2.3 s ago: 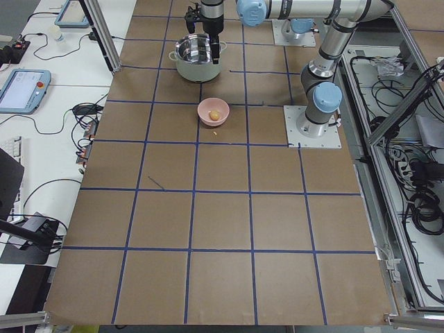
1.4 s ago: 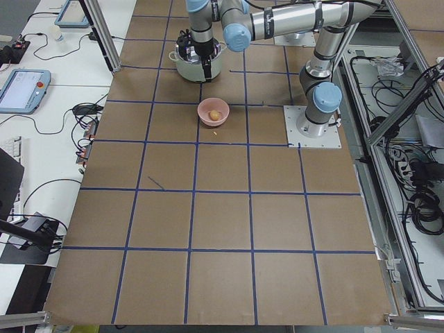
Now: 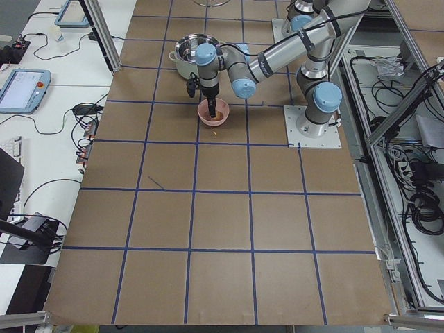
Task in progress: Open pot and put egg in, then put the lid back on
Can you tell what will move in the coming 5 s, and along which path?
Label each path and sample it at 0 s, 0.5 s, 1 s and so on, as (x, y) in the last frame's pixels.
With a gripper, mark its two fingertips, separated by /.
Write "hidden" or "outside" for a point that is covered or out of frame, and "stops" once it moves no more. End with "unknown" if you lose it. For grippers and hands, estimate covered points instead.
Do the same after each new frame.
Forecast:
robot's left gripper: (214, 117)/(213, 103) (212, 118)/(215, 105) (214, 119)/(222, 106) (214, 119)/(222, 106) (212, 118)/(222, 106) (208, 117)/(221, 108) (206, 120)/(219, 112) (207, 120)/(220, 112) (208, 120)/(219, 114) stops

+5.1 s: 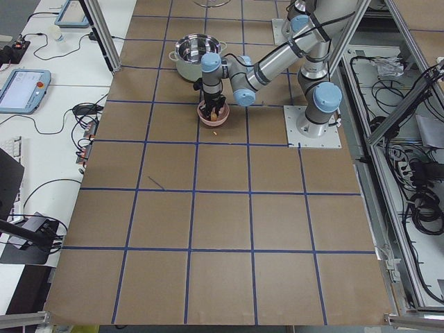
brown egg: (214, 117) (210, 109) (204, 96) (194, 72) (191, 60) (193, 55) (195, 53) (197, 56) (198, 58) hidden hidden
robot's left gripper: (210, 120)/(217, 115) (207, 116)/(214, 112) (200, 101)/(205, 96) (189, 73)/(193, 67) (189, 59)/(191, 53) (191, 55)/(193, 50) (195, 57)/(196, 52) (197, 61)/(199, 56) (197, 62)/(199, 57) (194, 60)/(197, 51) (190, 58)/(193, 47)

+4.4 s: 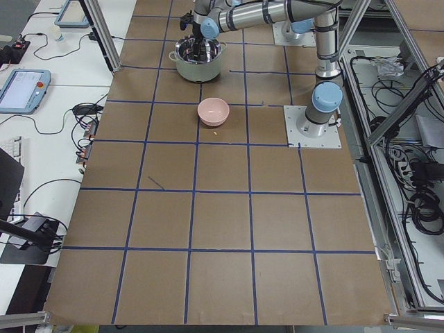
glass pot lid: hidden hidden hidden (189, 33) (192, 37) (196, 43) stops
robot's left gripper: (195, 61)/(198, 52) (190, 58)/(193, 48) (197, 58)/(199, 44) (209, 51)/(209, 36) (211, 50)/(211, 35) (209, 52)/(210, 37) (210, 55)/(210, 40) (211, 56)/(211, 41) (211, 56)/(211, 41) (210, 56)/(210, 41) (208, 56)/(207, 41)
robot's right gripper: outside outside outside (193, 22)/(194, 17) (191, 38)/(192, 33) (194, 42)/(195, 37) stops

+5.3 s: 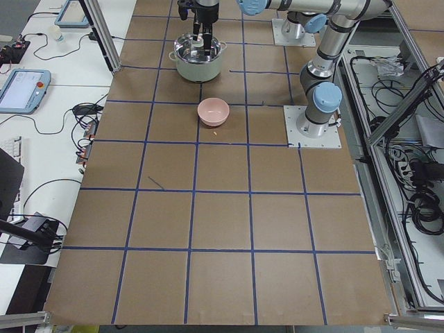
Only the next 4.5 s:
robot's right gripper: (194, 42)/(196, 36) (191, 36)/(193, 30) (187, 15)/(190, 10) outside outside stops

